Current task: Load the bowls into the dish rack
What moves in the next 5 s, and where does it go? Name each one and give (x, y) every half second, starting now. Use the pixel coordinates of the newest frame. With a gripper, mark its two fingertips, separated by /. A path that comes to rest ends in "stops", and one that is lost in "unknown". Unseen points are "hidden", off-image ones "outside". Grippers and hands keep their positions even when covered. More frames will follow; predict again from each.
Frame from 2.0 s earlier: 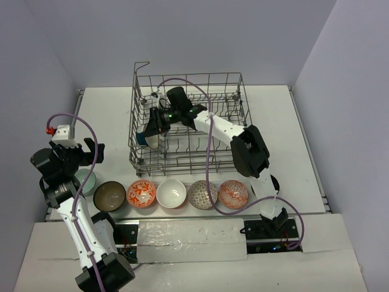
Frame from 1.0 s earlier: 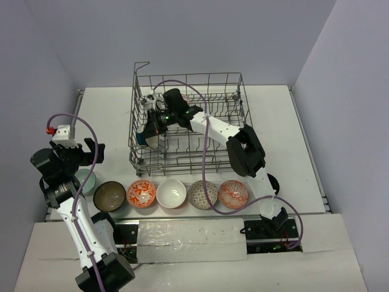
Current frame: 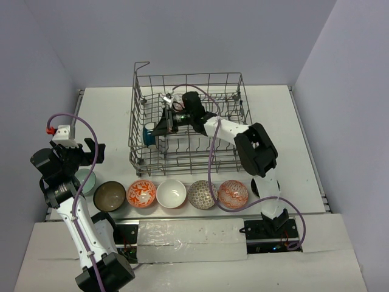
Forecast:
robot's right gripper: (152, 134)/(152, 134) (157, 133)/(157, 133) (165, 134)/(166, 135) (170, 133)/(173, 134) (168, 132)/(169, 132) (160, 142)/(161, 141) (152, 151)/(153, 150) (147, 152)/(150, 150) (146, 149)/(150, 146) (142, 145)/(146, 142) (142, 145)/(146, 142)

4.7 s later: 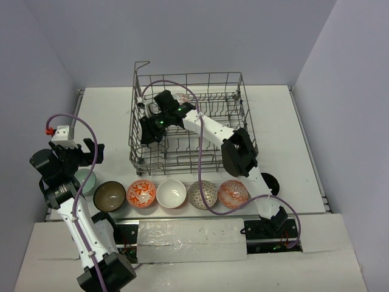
robot's left gripper: (81, 146)/(103, 145) (81, 146)/(102, 145) (81, 146)/(102, 145) (81, 146)/(102, 145) (94, 142)/(111, 144) (110, 132)/(127, 137) (114, 125)/(130, 130) (123, 122)/(137, 127) (131, 122)/(138, 124) (133, 120)/(135, 121) (134, 119)/(136, 120)
robot's right gripper: (141, 145)/(145, 141) (144, 148)/(149, 144) (150, 148)/(154, 143) (156, 138)/(161, 134) (156, 140)/(161, 135) (156, 139)/(160, 134) (156, 140)/(161, 135) stops

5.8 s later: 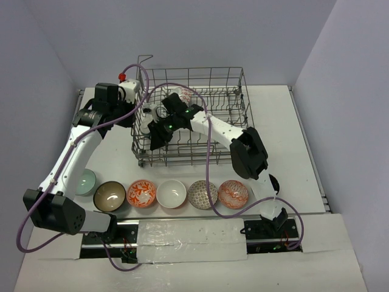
teal and white bowl: (153, 128) (153, 128) (153, 128) (153, 128) (153, 126) (153, 119) (153, 115) stops
robot's right gripper: (151, 149)/(153, 145) (151, 146)/(152, 145) (151, 141)/(151, 141) (152, 140)/(152, 140) (153, 137)/(153, 137) (158, 130)/(158, 130) (161, 125)/(161, 125) (160, 126)/(161, 126) (160, 127)/(161, 126) (160, 129)/(161, 128) (154, 119)/(157, 116)

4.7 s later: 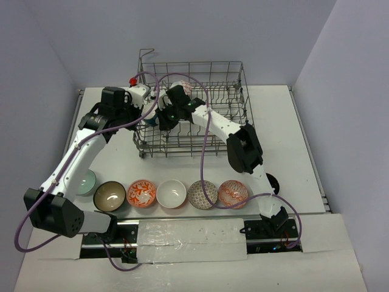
teal and white bowl: (153, 114) (153, 113) (153, 112) (153, 110) (153, 107) stops
robot's left gripper: (139, 121)/(139, 121) (139, 121)/(139, 121) (138, 121)/(138, 121) (137, 121)/(138, 121) (134, 119)/(139, 122) (132, 119)/(138, 122) (124, 124)/(131, 127) (112, 126)/(122, 129) (108, 137)/(119, 139) (103, 138)/(115, 140) (103, 138)/(115, 140)
robot's right gripper: (160, 129)/(161, 128) (154, 117)/(157, 114) (158, 124)/(161, 121) (154, 116)/(159, 111) (157, 116)/(167, 108) (157, 116)/(168, 105) (164, 114)/(176, 102) (172, 110)/(184, 97) (186, 123)/(193, 110) (190, 144)/(193, 131) (191, 145)/(193, 134)

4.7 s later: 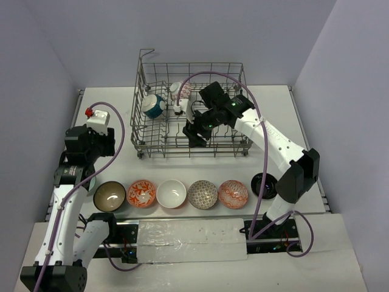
robot's right gripper: (190, 146)/(192, 134) (191, 143)/(193, 136) (192, 140)/(193, 138) (192, 140)/(192, 139) (192, 141)/(192, 139) (192, 141)/(192, 140) (192, 146)/(192, 144) stops

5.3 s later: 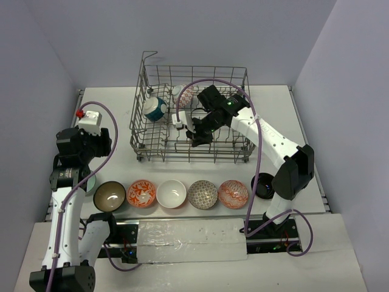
robot's left gripper: (98, 139)/(111, 140) (97, 139)/(111, 140) (97, 139)/(111, 140) (97, 139)/(110, 140) (97, 139)/(111, 140) (97, 139)/(110, 140) (96, 139)/(110, 140) (96, 140)/(110, 141) (97, 127)/(111, 128) (112, 98)/(124, 101) (125, 108)/(134, 110)
robot's right gripper: (193, 146)/(193, 145) (193, 146)/(193, 144) (194, 145)/(194, 144) (195, 145)/(195, 144) (197, 148)/(196, 145) (199, 155)/(196, 147) (196, 150)/(194, 140) (192, 141)/(190, 131) (176, 120)/(177, 118) (175, 122)/(175, 122) (176, 122)/(176, 122)

